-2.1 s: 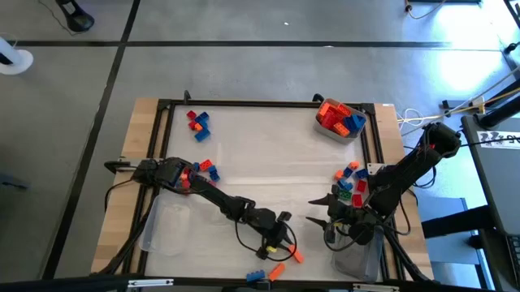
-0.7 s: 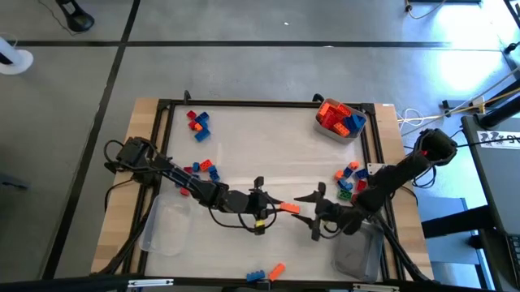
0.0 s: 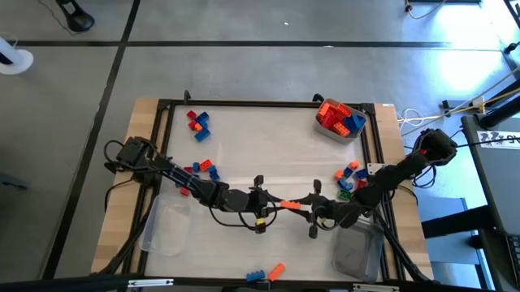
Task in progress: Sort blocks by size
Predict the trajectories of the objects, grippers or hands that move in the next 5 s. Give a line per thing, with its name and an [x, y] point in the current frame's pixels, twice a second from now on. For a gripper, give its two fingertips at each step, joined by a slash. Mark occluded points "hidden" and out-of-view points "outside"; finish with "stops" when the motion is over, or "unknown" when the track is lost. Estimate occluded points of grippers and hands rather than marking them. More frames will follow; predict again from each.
long orange block: [290, 204] [292, 203] [305, 171] [319, 140] [332, 109] stops
robot's left gripper: [284, 203]/[284, 208] [278, 203]/[279, 213] [275, 214]/[275, 224] stops
robot's right gripper: [288, 208]/[289, 203] [290, 206]/[291, 201] [303, 171]/[305, 167] [318, 134]/[322, 130] [334, 114]/[338, 112] [336, 110]/[340, 110] [333, 108]/[339, 107] [329, 108]/[338, 106] [308, 126]/[315, 120] [295, 152]/[300, 142] [287, 180]/[289, 168]

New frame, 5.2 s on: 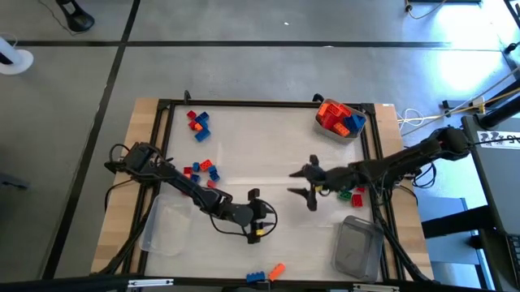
long orange block: [276, 272] [276, 272] [276, 272] [276, 272] [276, 272] [276, 267] [277, 250] [278, 234] [286, 209] [298, 180] [311, 150]
robot's left gripper: [274, 214]/[274, 224] [274, 222]/[273, 234] [270, 232]/[268, 247] [270, 231]/[268, 247] [270, 231]/[268, 247] [270, 231]/[268, 247] [270, 232]/[268, 248] [271, 225]/[271, 241] stops
robot's right gripper: [288, 189]/[289, 177] [294, 235]/[292, 222] [291, 257]/[285, 244] [284, 270]/[278, 257] [283, 275]/[276, 263] [281, 270]/[278, 266] [283, 246]/[282, 241] [283, 233]/[284, 228] [280, 233]/[281, 228] [290, 212]/[291, 206] [314, 153]/[317, 149]

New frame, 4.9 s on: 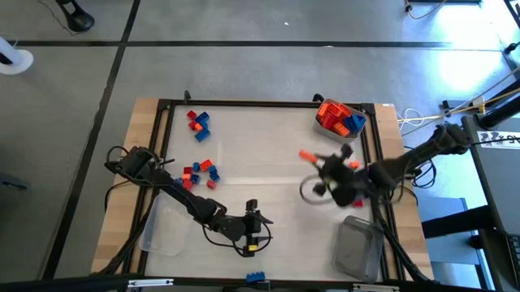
long orange block: [308, 156] [328, 121] [340, 110] hidden hidden hidden hidden [344, 117] stops
long blue block: [255, 277] [255, 277] [255, 277] [255, 277] [255, 277] [255, 277] [255, 277] [255, 277] [257, 275] [259, 271] [261, 257]
robot's left gripper: [273, 225]/[272, 237] [273, 225]/[272, 237] [273, 225]/[272, 238] [273, 225]/[272, 238] [273, 225]/[272, 238] [272, 227]/[271, 240] [260, 251]/[256, 263] [253, 264]/[249, 276] [258, 266]/[254, 278] [260, 260]/[256, 272] [263, 238]/[260, 250]
robot's right gripper: [311, 161]/[314, 156] [331, 126]/[335, 123] [346, 118]/[351, 117] [348, 114]/[354, 114] [346, 114]/[352, 113] [333, 113]/[346, 109] [309, 157]/[318, 145] [302, 186]/[310, 173] stops

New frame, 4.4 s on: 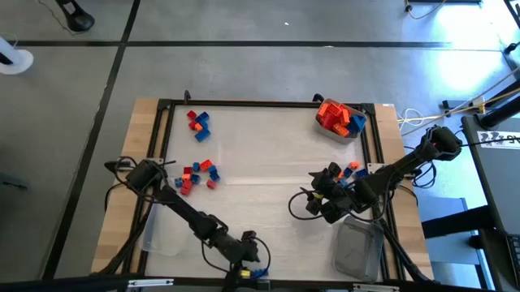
long blue block: [258, 274] [260, 260] [262, 245] [264, 239] [264, 239] [264, 238] [265, 238] [267, 239] [267, 243] [268, 238] [270, 235]
robot's left gripper: [259, 262]/[255, 274] [262, 242]/[259, 254] [265, 225]/[265, 237] [264, 231]/[265, 244] [263, 231]/[265, 243] [262, 232]/[264, 244] [263, 234]/[264, 238] [266, 236]/[267, 240] [268, 239]/[268, 244] [268, 233]/[268, 237] [270, 233]/[271, 238]
robot's right gripper: [301, 188]/[309, 175] [301, 188]/[309, 175] [301, 188]/[309, 175] [298, 190]/[306, 177] [298, 190]/[306, 177] [298, 190]/[306, 177] [295, 195]/[301, 182] [282, 236]/[281, 219] [276, 245]/[274, 228] [278, 245]/[275, 228] [273, 241]/[271, 230]

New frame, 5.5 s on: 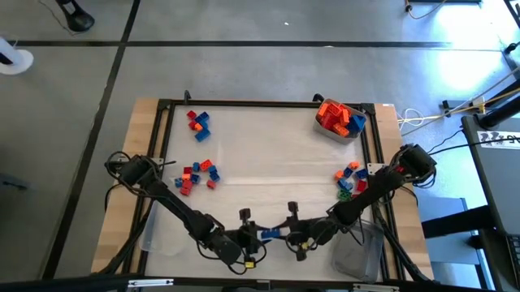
long blue block: [271, 233] [288, 191] [314, 131] hidden hidden hidden hidden [332, 109] stops
robot's left gripper: [270, 231]/[271, 240] [262, 228]/[263, 241] [262, 226]/[263, 239] [261, 226]/[262, 239] [261, 226]/[262, 238] [261, 226]/[262, 238] [261, 226]/[262, 238] [261, 225]/[262, 238] [235, 193]/[239, 204] [220, 161]/[226, 171] [209, 135]/[215, 143]
robot's right gripper: [272, 235]/[272, 229] [289, 193]/[290, 188] [314, 135]/[318, 130] [327, 113]/[331, 111] [332, 110]/[336, 109] [331, 109]/[336, 107] [329, 109]/[339, 105] [307, 128]/[315, 120] [293, 192]/[296, 180] [288, 217]/[290, 205] [287, 218]/[289, 206]

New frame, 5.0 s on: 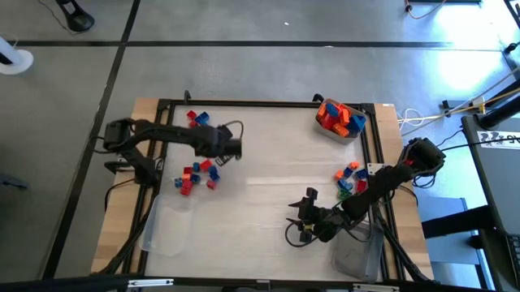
robot's left gripper: [209, 135]/[215, 143] [202, 130]/[209, 138] [200, 133]/[207, 140] [209, 140]/[215, 147] [231, 158]/[235, 167] [246, 181]/[248, 192] [246, 172]/[244, 182] [247, 172]/[244, 182] [245, 174]/[242, 184] [245, 179]/[244, 185] [271, 198]/[269, 205]

